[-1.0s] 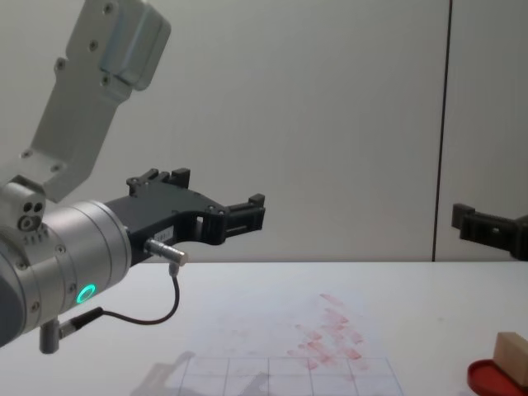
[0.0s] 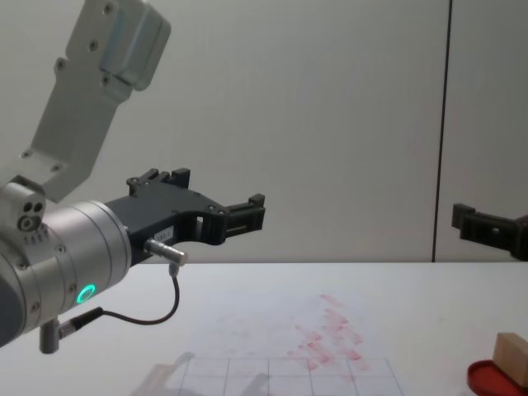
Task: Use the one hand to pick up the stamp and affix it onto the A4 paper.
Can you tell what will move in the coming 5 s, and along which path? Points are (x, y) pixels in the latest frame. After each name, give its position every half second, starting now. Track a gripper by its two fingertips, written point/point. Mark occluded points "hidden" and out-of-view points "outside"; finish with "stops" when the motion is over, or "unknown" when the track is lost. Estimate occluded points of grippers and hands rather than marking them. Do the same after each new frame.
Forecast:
wooden stamp: (515, 360) (515, 360) (515, 360) (515, 360) (515, 360) (514, 359) (512, 358) (481, 323) (426, 335) (366, 362) (343, 375)
right gripper: (460, 215)/(526, 202) (461, 226)/(526, 212) (461, 236)/(526, 222) (474, 269)/(526, 252) (482, 315)/(526, 293) (491, 345)/(526, 324) (504, 352)/(526, 345) (476, 319)/(502, 315) (422, 331)/(448, 327) (363, 357)/(389, 353) (339, 374)/(366, 369)

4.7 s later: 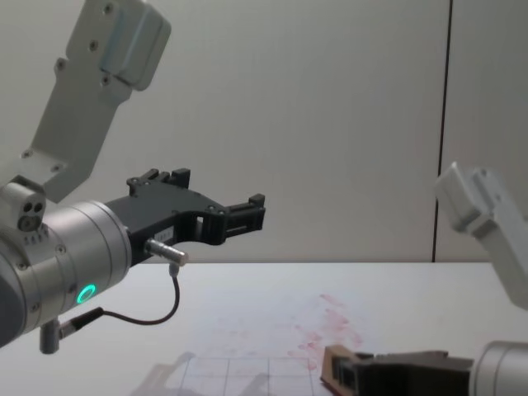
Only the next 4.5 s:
wooden stamp: (342, 372) (343, 377) (345, 367) (352, 303) (360, 239) (401, 240) (471, 297) (515, 338) (522, 355) (521, 364)
right gripper: (339, 368)/(365, 363) (339, 378)/(367, 373) (341, 372)/(369, 367) (348, 308)/(376, 303) (355, 243)/(383, 239) (396, 242)/(424, 239) (465, 299)/(493, 295) (509, 342)/(526, 338) (506, 354)/(526, 342) (489, 353)/(526, 332)

